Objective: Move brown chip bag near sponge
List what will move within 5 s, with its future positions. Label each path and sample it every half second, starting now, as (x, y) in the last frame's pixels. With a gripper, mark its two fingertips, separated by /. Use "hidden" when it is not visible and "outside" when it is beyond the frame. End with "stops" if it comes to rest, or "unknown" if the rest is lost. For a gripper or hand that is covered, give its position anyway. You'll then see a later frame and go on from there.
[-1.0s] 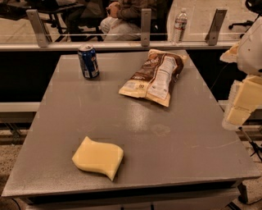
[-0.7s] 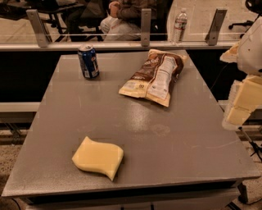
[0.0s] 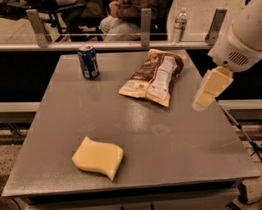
brown chip bag: (155, 78) (155, 78) (155, 78) (155, 78) (155, 78) (155, 78) (155, 78) (154, 77) (149, 80) (141, 84) (131, 89)
robot gripper: (197, 108)/(210, 55) (175, 102)/(199, 57) (161, 101)/(185, 59) (153, 104)/(178, 62) (148, 105)/(173, 64) (146, 105)/(169, 65) (147, 105)/(167, 67) (154, 98)/(165, 75) (153, 97)/(162, 78) (146, 99)/(155, 81) (138, 102)/(147, 84)

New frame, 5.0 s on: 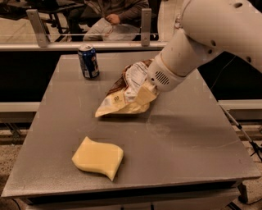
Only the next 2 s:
brown chip bag: (131, 89) (126, 95) (121, 101) (122, 105) (122, 108)
robot gripper: (138, 102)/(147, 84) (134, 107)/(143, 89) (130, 112)/(140, 93) (126, 115)/(140, 89) (122, 118)/(140, 84)

